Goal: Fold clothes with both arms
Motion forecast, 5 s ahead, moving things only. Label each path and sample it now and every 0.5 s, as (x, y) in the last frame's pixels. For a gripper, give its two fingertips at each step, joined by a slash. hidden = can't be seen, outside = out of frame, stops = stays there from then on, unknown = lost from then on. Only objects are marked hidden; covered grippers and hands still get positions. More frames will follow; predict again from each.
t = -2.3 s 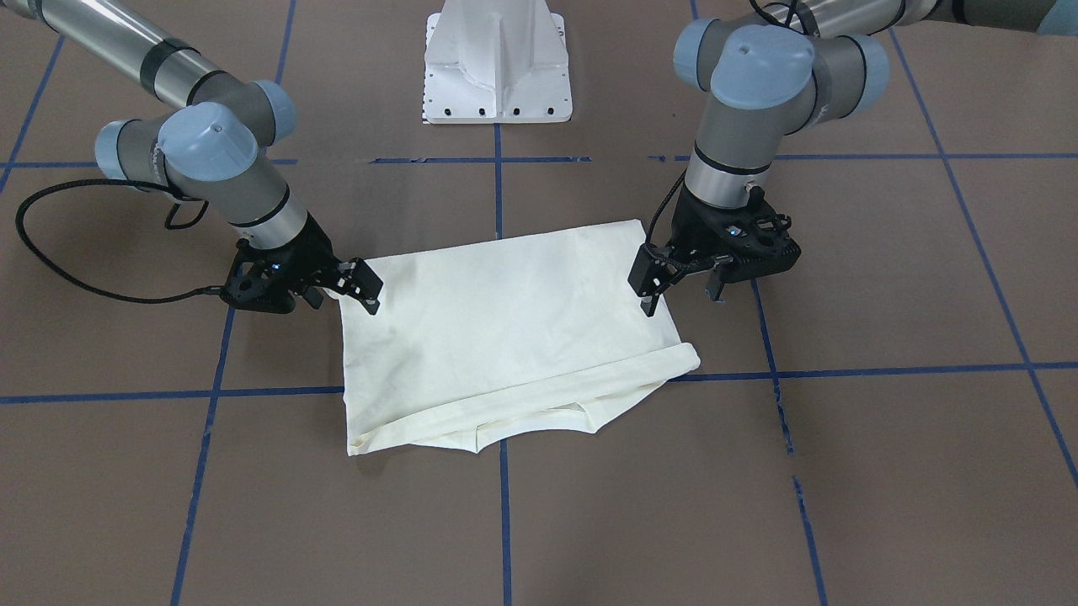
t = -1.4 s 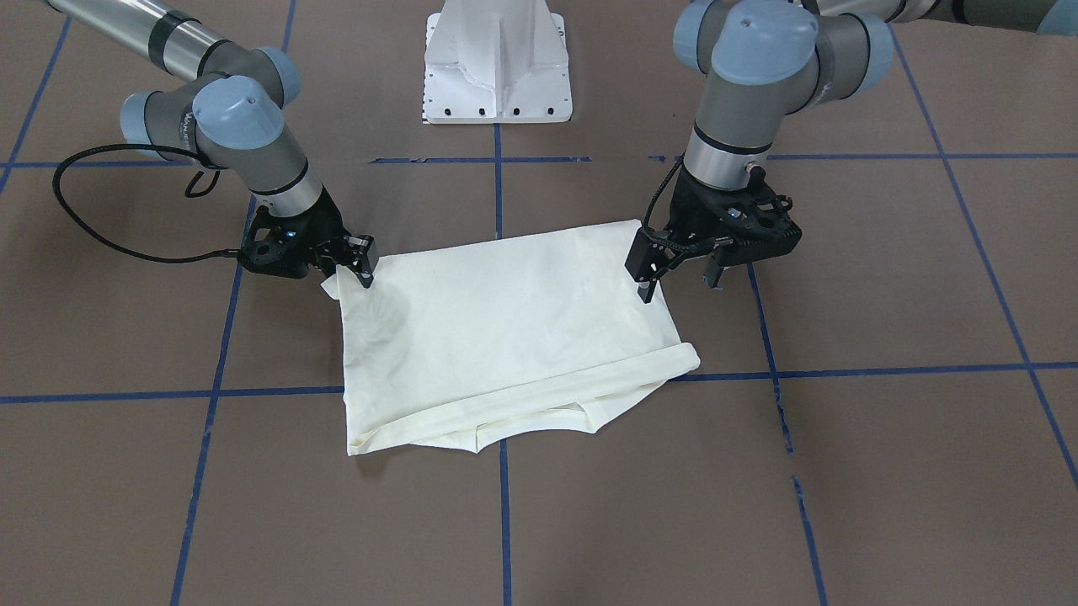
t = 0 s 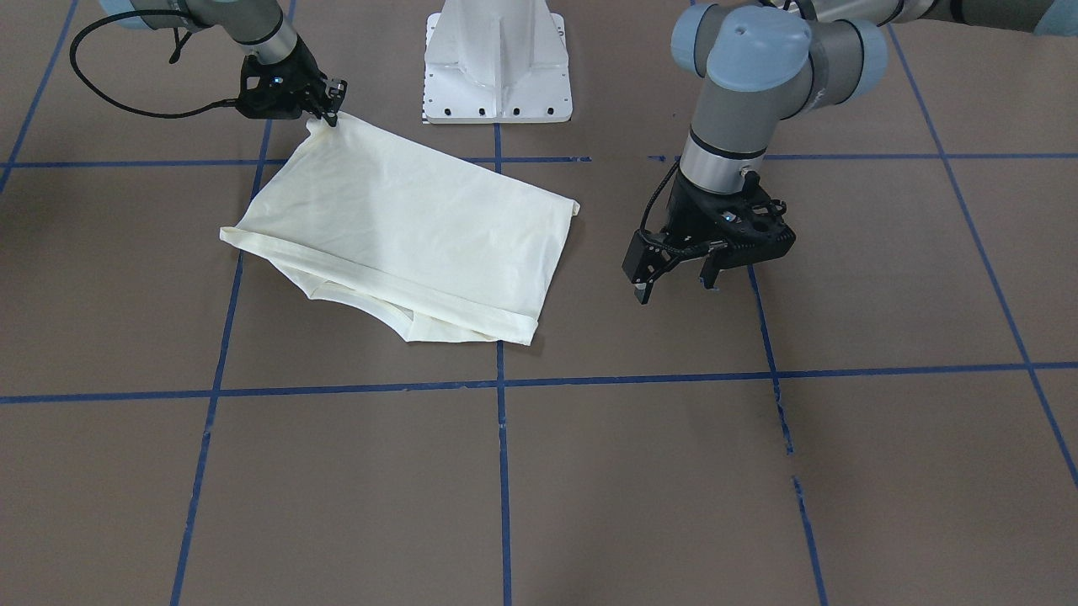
cream-white garment: (409, 234) (409, 234) (409, 234) (410, 235) (412, 237) (423, 243) (452, 272) (491, 318) (508, 344) stops
robot's left gripper: (701, 286)/(641, 299) (641, 247)/(591, 263) (585, 193)/(547, 211) (582, 193)/(554, 208) (571, 207)/(569, 208) (593, 239)/(591, 239) (641, 332)/(640, 333) (621, 432)/(619, 433) (622, 469)/(614, 471) (661, 473)/(612, 483) (702, 385)/(637, 391)
robot's right gripper: (337, 117)/(330, 117) (362, 125)/(317, 126) (359, 151)/(311, 152) (368, 152)/(320, 155) (369, 152)/(321, 155) (368, 153)/(320, 156) (366, 157)/(318, 159) (364, 164)/(316, 165) (364, 169)/(316, 169) (386, 190)/(336, 189) (437, 221)/(379, 219)

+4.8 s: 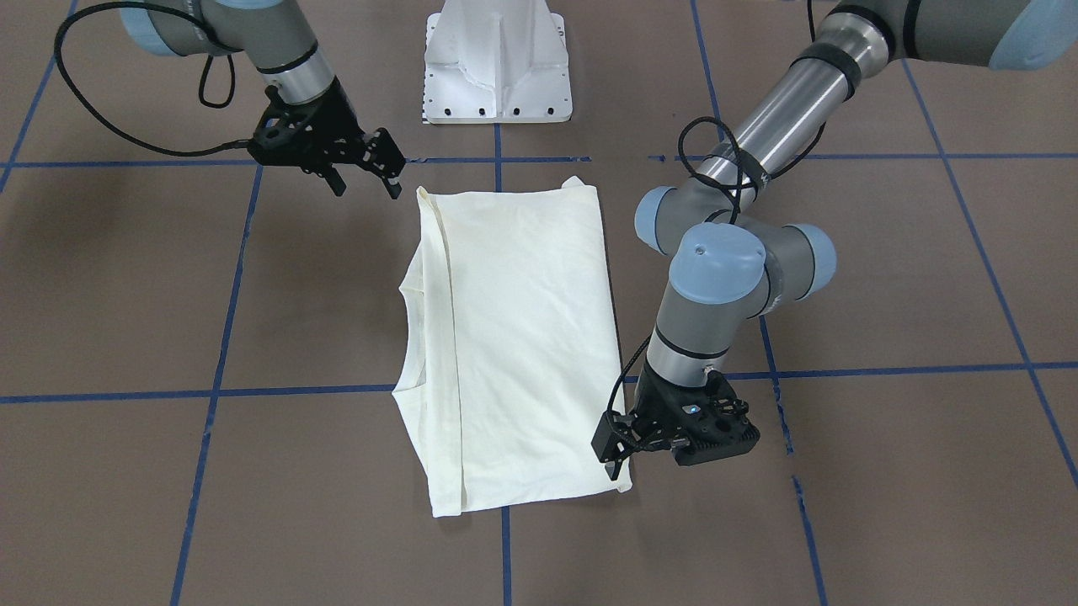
robot's left gripper: (687, 435)/(624, 445) (707, 347)/(640, 351) (705, 336)/(637, 338) (703, 335)/(637, 336) (702, 334)/(635, 335) (698, 333)/(632, 334) (691, 330)/(626, 331) (688, 327)/(623, 328) (687, 324)/(621, 324) (667, 280)/(611, 286) (597, 203)/(558, 222)
robot's right gripper: (418, 209)/(363, 206) (455, 230)/(397, 232) (449, 226)/(393, 229) (442, 222)/(387, 225) (436, 225)/(382, 227) (415, 232)/(360, 233) (389, 242)/(332, 242) (392, 250)/(333, 252) (427, 294)/(365, 298) (439, 287)/(376, 296) (430, 246)/(367, 258)

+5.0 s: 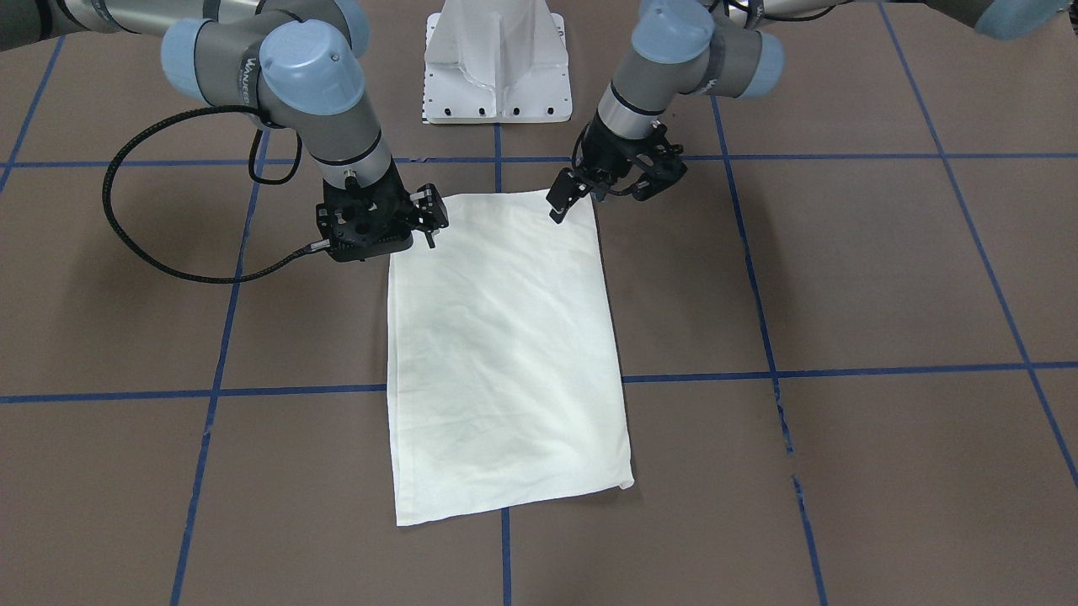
robot's left gripper: (593, 199)/(555, 219) (591, 177)/(557, 202) (594, 179)/(560, 204) (593, 188)/(568, 206) (584, 196)/(576, 202) (579, 195)/(578, 196) stops
robot's right gripper: (430, 244)/(367, 256) (431, 242)/(368, 253) (431, 242)/(368, 253) (431, 241)/(368, 253) (430, 242)/(367, 253) (428, 241)/(364, 252) (443, 215)/(384, 214) (466, 200)/(416, 183) (466, 204)/(419, 185) (468, 216)/(422, 198) (465, 222)/(420, 203)

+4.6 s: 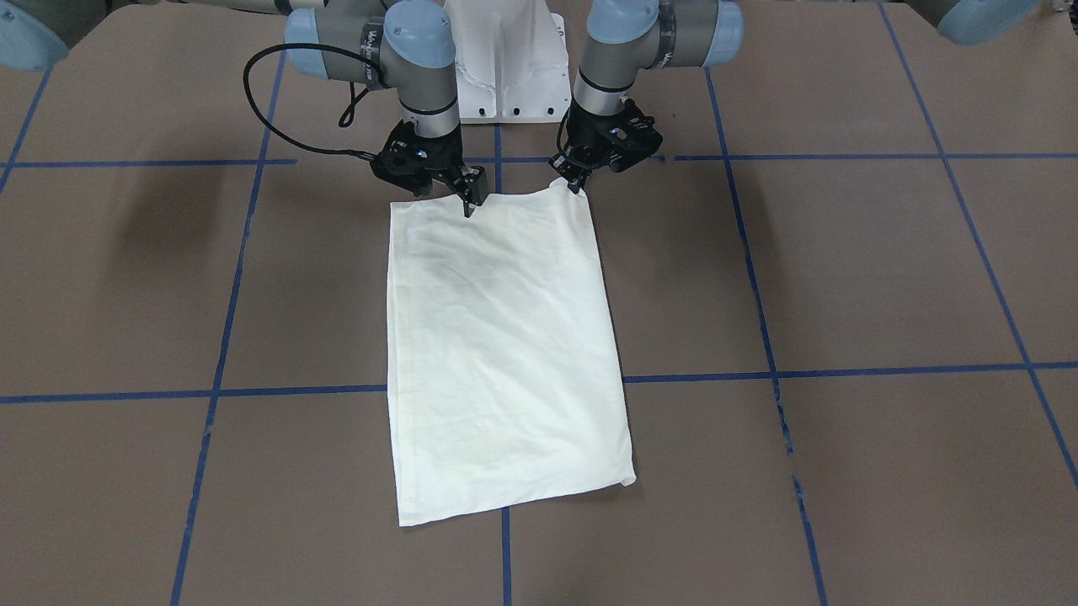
cream-white garment: (504, 353) (504, 353) (504, 353) (504, 353) (504, 353) (504, 353) (504, 353) (502, 353) (499, 352) (497, 344) (496, 314)
robot's right gripper: (470, 220)/(424, 202) (462, 219)/(416, 199) (452, 215)/(407, 195) (454, 215)/(409, 194) (458, 213)/(412, 194) (458, 214)/(413, 195) (458, 215)/(412, 196) (455, 215)/(420, 200) (449, 213)/(430, 205) (441, 212)/(440, 212) (453, 204)/(451, 204)

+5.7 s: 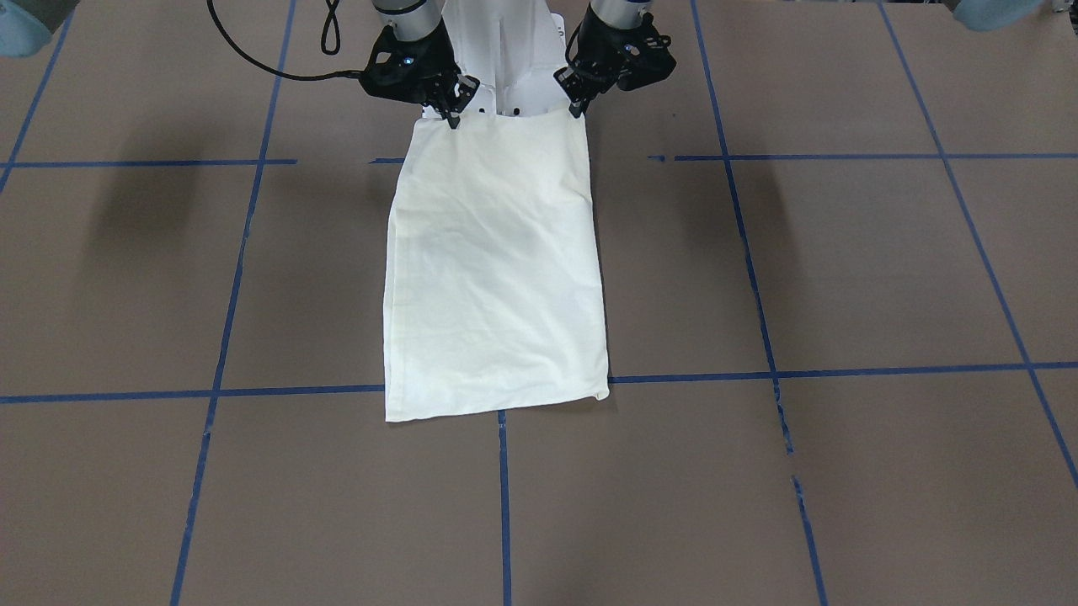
cream-white garment: (495, 271) (497, 270) (499, 268) (502, 282) (504, 307) (506, 333) (507, 347) (508, 351) stops
robot's left gripper: (577, 105)/(576, 105) (561, 96)/(560, 97) (569, 143)/(567, 143) (568, 223)/(567, 223) (603, 291)/(601, 291) (589, 320)/(588, 321) (603, 342)/(601, 343) (636, 387)/(607, 404) (679, 387)/(626, 412) (628, 310)/(579, 319) (596, 287)/(549, 296)
robot's right gripper: (456, 120)/(454, 120) (452, 131)/(450, 131) (440, 193)/(439, 192) (464, 274)/(463, 274) (465, 335)/(463, 335) (473, 356)/(471, 355) (470, 374)/(468, 373) (492, 413)/(454, 400) (499, 411)/(440, 396) (471, 405)/(407, 389) (419, 403)/(352, 387)

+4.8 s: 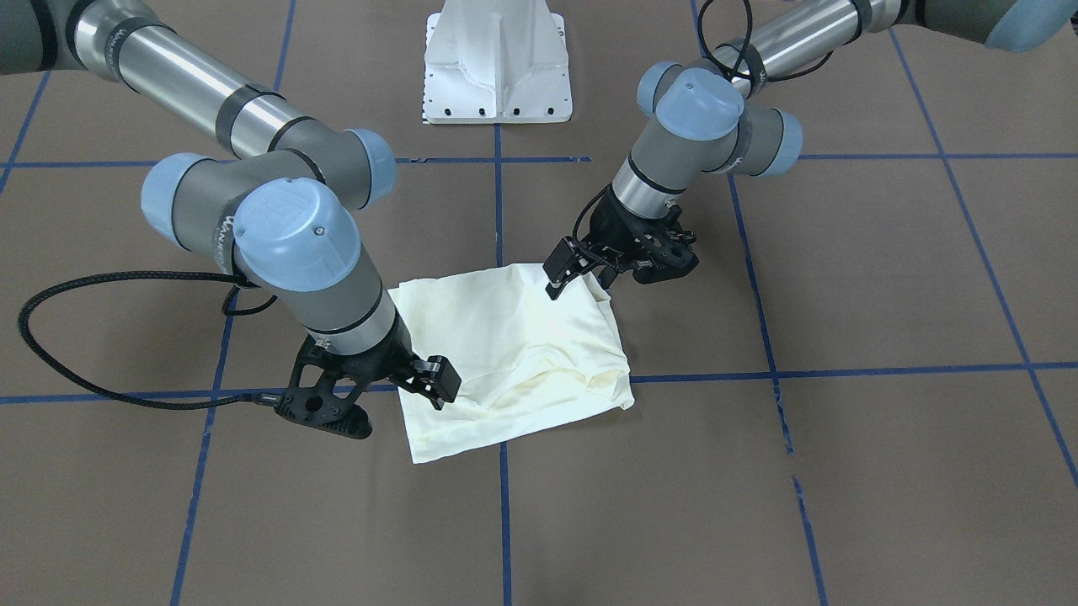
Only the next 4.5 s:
cream-white garment: (510, 357) (510, 357) (509, 357) (510, 350) (514, 325) (518, 301) (518, 293) stops
robot's left gripper: (600, 288)/(552, 296) (592, 290)/(546, 298) (579, 296)/(534, 302) (569, 282)/(524, 285) (555, 229)/(511, 225) (536, 197)/(492, 189) (528, 184)/(484, 174) (518, 165)/(474, 152) (560, 188)/(516, 176) (668, 209)/(624, 194)
robot's right gripper: (441, 403)/(374, 387) (406, 404)/(338, 388) (399, 406)/(332, 389) (397, 406)/(330, 389) (394, 406)/(327, 388) (394, 406)/(327, 389) (393, 407)/(326, 390) (389, 408)/(323, 391) (370, 394)/(303, 380) (292, 367)/(224, 359)

